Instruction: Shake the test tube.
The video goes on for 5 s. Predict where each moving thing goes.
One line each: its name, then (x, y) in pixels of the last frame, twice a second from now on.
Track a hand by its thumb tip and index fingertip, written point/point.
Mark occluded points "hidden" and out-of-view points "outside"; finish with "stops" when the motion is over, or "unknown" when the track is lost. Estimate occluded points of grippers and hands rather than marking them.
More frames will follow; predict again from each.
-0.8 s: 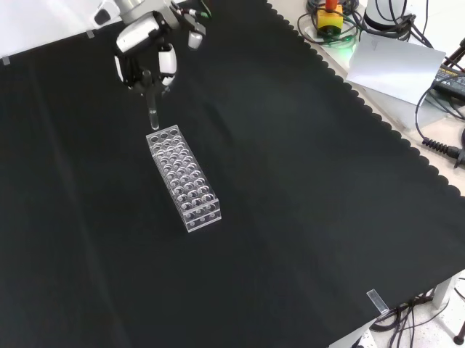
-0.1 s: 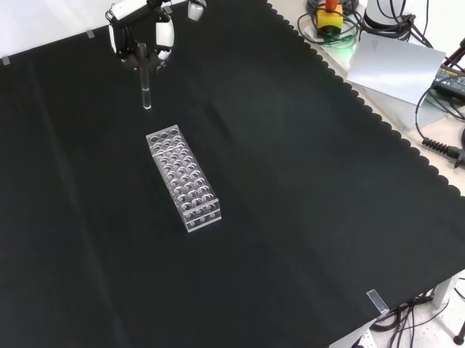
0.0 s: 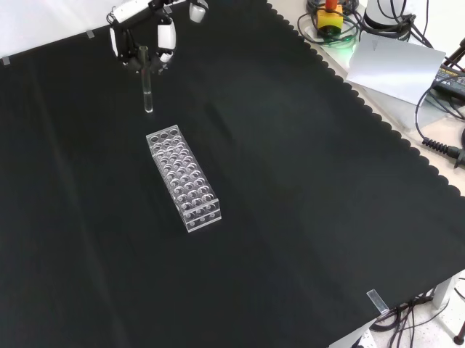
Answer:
clear test tube: (146, 80) (161, 99) (169, 107) (151, 68) (140, 33) (147, 67) (172, 116) (167, 100) (149, 50) (140, 33) (153, 77)
white and black robot hand: (153, 67)/(137, 67) (167, 85)/(152, 85) (176, 93)/(160, 93) (159, 56)/(143, 55) (147, 23)/(133, 22) (154, 56)/(139, 55) (179, 102)/(163, 102) (174, 87)/(158, 88) (155, 39)/(141, 38) (147, 22)/(132, 20) (159, 64)/(144, 64)

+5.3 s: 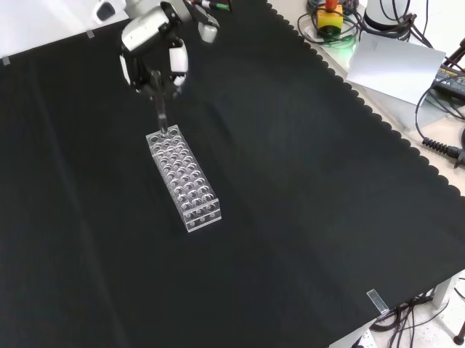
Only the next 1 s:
clear test tube: (160, 103) (165, 111) (149, 81)
white and black robot hand: (166, 89)/(150, 91) (171, 98)/(155, 99) (155, 68)/(139, 69)

